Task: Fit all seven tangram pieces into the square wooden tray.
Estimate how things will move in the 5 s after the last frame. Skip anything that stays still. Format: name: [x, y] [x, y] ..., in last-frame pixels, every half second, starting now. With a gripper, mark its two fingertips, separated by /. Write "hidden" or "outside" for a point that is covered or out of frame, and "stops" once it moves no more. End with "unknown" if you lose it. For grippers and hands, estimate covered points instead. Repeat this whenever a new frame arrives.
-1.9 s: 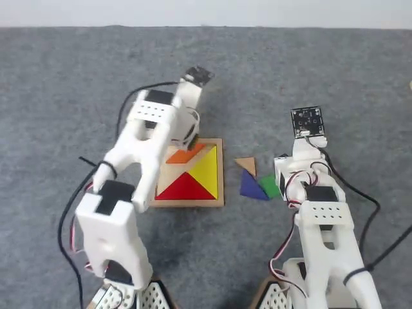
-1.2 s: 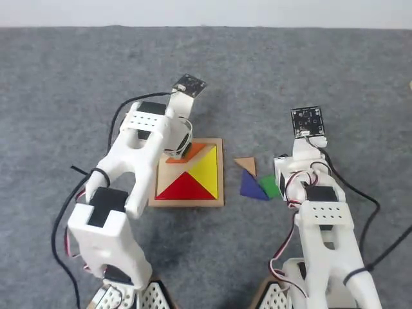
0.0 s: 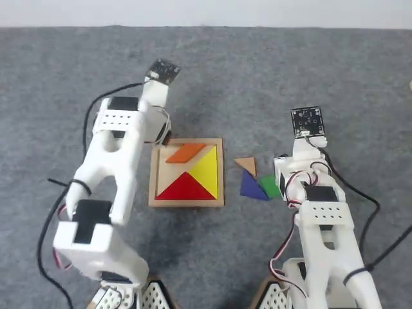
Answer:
orange parallelogram: [185, 153] [193, 156] [198, 156] [198, 156] [198, 156] [198, 156] [198, 156] [198, 156] [197, 153] [194, 147] [189, 142]
square wooden tray: [187, 173] [188, 173] [189, 174] [189, 174] [189, 174] [189, 174] [189, 174] [189, 174] [189, 171] [190, 165] [191, 161]
large red triangle: [185, 189] [187, 190] [187, 190] [187, 190] [187, 190] [187, 190] [187, 190] [187, 190] [188, 187] [188, 181] [189, 176]
large yellow triangle: [206, 172] [207, 173] [209, 174] [209, 174] [209, 174] [209, 174] [209, 174] [209, 174] [209, 171] [210, 166] [211, 162]
left gripper: [158, 142]/[165, 145] [173, 149]/[180, 153] [180, 151]/[187, 156] [167, 154]/[174, 158] [168, 165]/[175, 169] [169, 167]/[176, 172] [171, 165]/[178, 169] [174, 170]/[181, 174] [175, 161]/[182, 166] [175, 144]/[182, 148] [178, 129]/[185, 133]

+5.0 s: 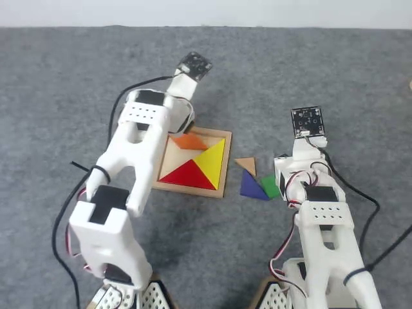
left gripper: [178, 129]/[185, 133] [178, 138]/[185, 143] [179, 143]/[186, 148] [181, 139]/[188, 144] [179, 137]/[190, 148] [181, 137]/[192, 149] [178, 141]/[186, 153] [174, 135]/[179, 143] [157, 132]/[163, 138] [168, 136]/[173, 142] [185, 142]/[191, 149]

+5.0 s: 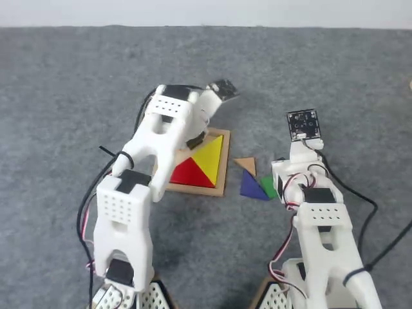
orange parallelogram: [186, 140] [185, 140] [185, 140] [185, 140] [185, 140] [185, 140] [192, 144] [195, 145] [191, 145] [185, 150] [182, 154]
left gripper: [185, 142]/[191, 149] [166, 120]/[173, 124] [57, 162]/[66, 160] [25, 191]/[34, 188] stops
right gripper: [295, 182]/[305, 182] [295, 182]/[305, 182] [233, 154]/[243, 151] [189, 137]/[202, 138] [185, 137]/[201, 141] [182, 139]/[200, 144] [185, 141]/[205, 145] [186, 141]/[208, 144] [183, 142]/[204, 144] [181, 143]/[201, 146] [187, 138]/[205, 142]

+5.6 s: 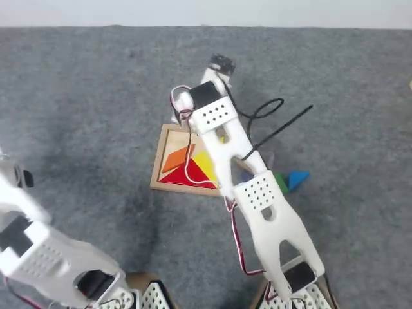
orange parallelogram: [178, 158] [177, 159] [173, 161] [171, 162] [171, 162] [168, 166] [167, 168] stops
left gripper: [23, 189]/[32, 186] [23, 189]/[32, 186] [23, 189]/[32, 186] [23, 189]/[32, 186] [23, 189]/[32, 186] [23, 189]/[32, 186] [23, 189]/[32, 186] [23, 189]/[32, 186] [31, 183]/[40, 180] [53, 169]/[63, 166] [76, 154]/[85, 152]
right gripper: [195, 132]/[210, 136] [174, 147]/[190, 149] [161, 160]/[176, 160] [155, 155]/[169, 155] [180, 142]/[191, 143] [178, 150]/[188, 151] [174, 154]/[185, 154] [173, 155]/[183, 155] [185, 145]/[196, 145] [219, 118]/[230, 117] [253, 91]/[264, 90]

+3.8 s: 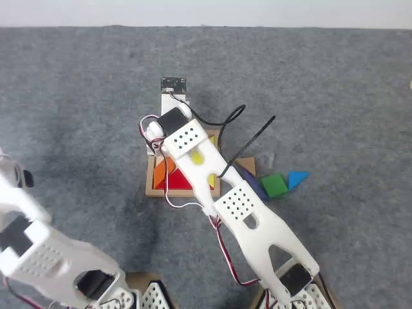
small tan triangle: [247, 165] [247, 165] [247, 165] [247, 165] [247, 165] [246, 165] [245, 166] [244, 167] [244, 167] hidden [182, 159]
left gripper: [23, 189]/[32, 186] [45, 175]/[54, 172] [67, 160]/[76, 158] [88, 153]/[97, 151] [102, 172]/[111, 170] [104, 174]/[114, 173] [107, 174]/[117, 173] [107, 174]/[117, 173] [107, 174]/[117, 173] [99, 174]/[109, 172] [88, 174]/[98, 171]
right gripper: [172, 156]/[182, 156] [206, 129]/[216, 128] [239, 102]/[250, 101] [271, 92]/[282, 90] [278, 145]/[292, 138] [249, 164]/[266, 154] [241, 169]/[258, 158] [240, 172]/[254, 160] [239, 173]/[251, 162] [212, 167]/[225, 159] [177, 161]/[191, 158]

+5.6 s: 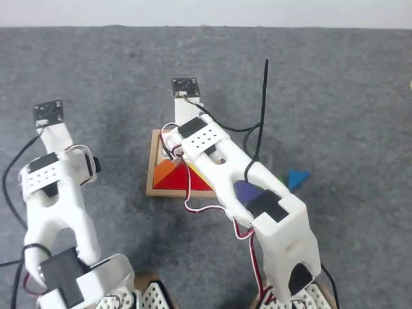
left gripper: [88, 174]/[98, 171] [88, 174]/[98, 171] [88, 174]/[98, 171] [89, 174]/[99, 171] [90, 174]/[100, 171] [90, 174]/[100, 171] [90, 174]/[100, 171] [90, 174]/[100, 171] [92, 171]/[102, 168] [112, 159]/[121, 159] [151, 163]/[158, 168]
right gripper: [176, 157]/[191, 156] [176, 157]/[191, 156] [175, 155]/[193, 155] [187, 147]/[201, 147] [178, 152]/[191, 151] [176, 156]/[187, 154] [180, 154]/[191, 152] [183, 152]/[194, 150] [186, 150]/[197, 148] [212, 141]/[223, 140] [275, 158]/[285, 160]

